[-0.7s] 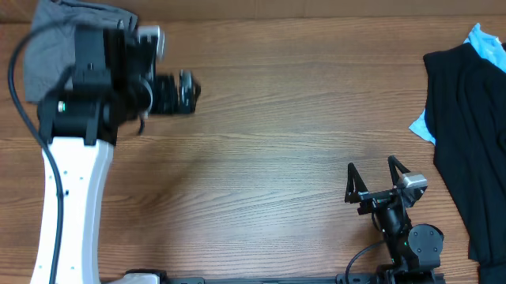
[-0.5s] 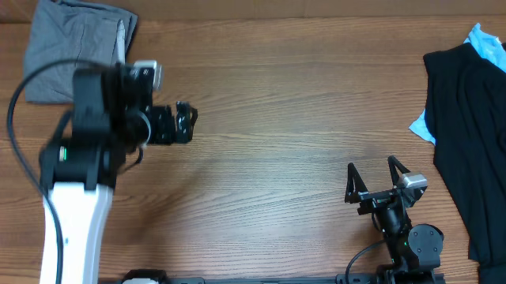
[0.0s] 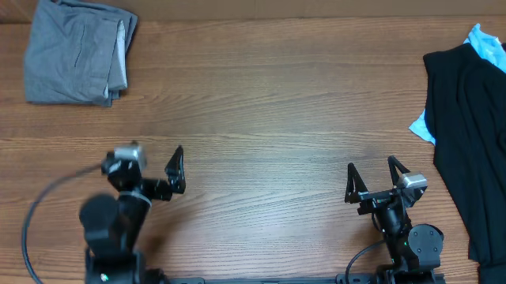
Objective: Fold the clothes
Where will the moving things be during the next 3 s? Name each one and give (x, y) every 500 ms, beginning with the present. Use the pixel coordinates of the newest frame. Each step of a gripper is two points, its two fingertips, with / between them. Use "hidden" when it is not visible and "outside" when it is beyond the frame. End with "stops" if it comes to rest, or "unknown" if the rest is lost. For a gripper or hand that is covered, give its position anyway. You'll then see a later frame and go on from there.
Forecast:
robot's left gripper: (138, 144)/(180, 148) (134, 158)/(176, 163) (141, 160)/(182, 164) (143, 167)/(183, 168) stops

